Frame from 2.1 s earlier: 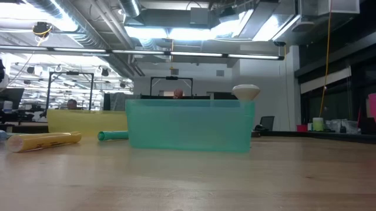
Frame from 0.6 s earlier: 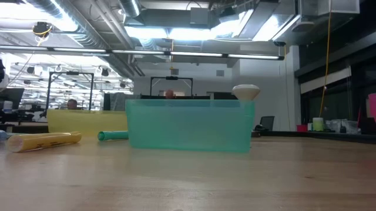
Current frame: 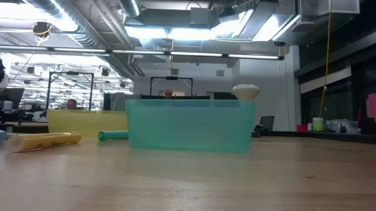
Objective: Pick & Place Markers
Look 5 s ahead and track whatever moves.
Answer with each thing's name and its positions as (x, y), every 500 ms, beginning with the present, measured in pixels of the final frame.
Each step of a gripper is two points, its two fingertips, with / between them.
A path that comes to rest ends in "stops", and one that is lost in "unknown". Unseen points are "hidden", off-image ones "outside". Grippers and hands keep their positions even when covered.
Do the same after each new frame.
robot's left gripper: outside outside outside outside outside (185, 2)/outside stops
robot's right gripper: outside outside outside (246, 13)/(246, 13) (257, 54)/(257, 54) (268, 97)/(268, 97) (253, 118)/(253, 118) (246, 125)/(245, 125) (242, 128)/(242, 128) (240, 131)/(240, 131) (245, 137)/(245, 137)

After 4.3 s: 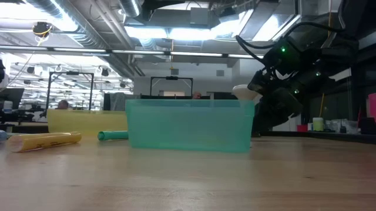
robot's right gripper: (242, 133)/(242, 133) (241, 131)/(241, 131) (241, 132)/(241, 132) (240, 130)/(240, 130) (238, 128)/(238, 128) (239, 130)/(239, 130) (239, 137)/(239, 137) (230, 141)/(230, 141) (243, 126)/(243, 126) (246, 94)/(246, 94) (276, 103)/(276, 103)

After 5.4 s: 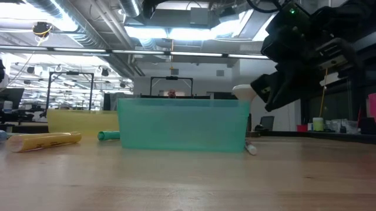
translucent green bin: (183, 125) (183, 125) (183, 125) (183, 125) (183, 125) (183, 125) (185, 118) (186, 110) (185, 107) (179, 113) (171, 121)
white marker with red cap: (248, 147) (248, 147) (248, 147) (249, 147) (249, 147) (247, 147) (247, 146) (248, 146) (248, 145) (248, 120) (250, 92)
robot's right gripper: (274, 105)/(269, 107) (282, 124)/(259, 120) (263, 127)/(241, 119) (268, 138)/(244, 130) (265, 145)/(243, 137) (268, 150)/(244, 145) (275, 147)/(259, 146) (274, 147)/(269, 147) (273, 147)/(270, 147) (258, 134)/(255, 133) (266, 105)/(263, 105)

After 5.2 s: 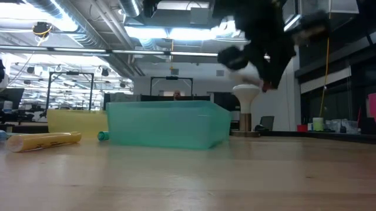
white marker with red cap: (250, 81) (256, 18) hidden hidden hidden hidden hidden hidden hidden hidden hidden
robot's right gripper: (274, 86)/(270, 87) (286, 31)/(283, 33) outside outside outside outside outside outside outside outside outside

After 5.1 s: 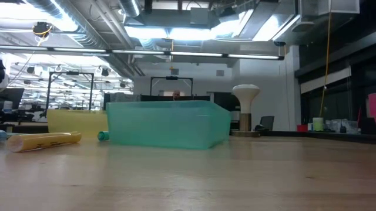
white marker with red cap: hidden hidden (135, 72) (123, 90) (112, 101) (108, 104) (112, 103) hidden hidden hidden hidden
robot's left gripper: outside (162, 47)/(163, 46) (142, 67)/(143, 66) (128, 95)/(130, 95) (112, 111)/(113, 111) (107, 112)/(111, 112) (113, 104)/(119, 103) (128, 77)/(133, 74) (131, 57)/(135, 51) (121, 44)/(126, 38) (109, 34)/(115, 28)

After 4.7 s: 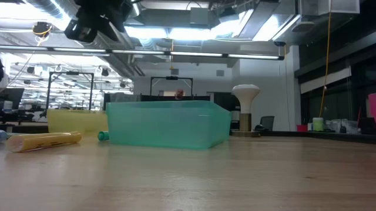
robot's left gripper: (117, 40)/(122, 33) (100, 26)/(105, 20) (102, 36)/(107, 30) (99, 43)/(114, 27) (93, 43)/(113, 24) (87, 38)/(109, 19) (33, 2)/outside (39, 64)/(73, 52) (21, 94)/(57, 90) (31, 87)/(62, 86) (42, 119)/(71, 121)

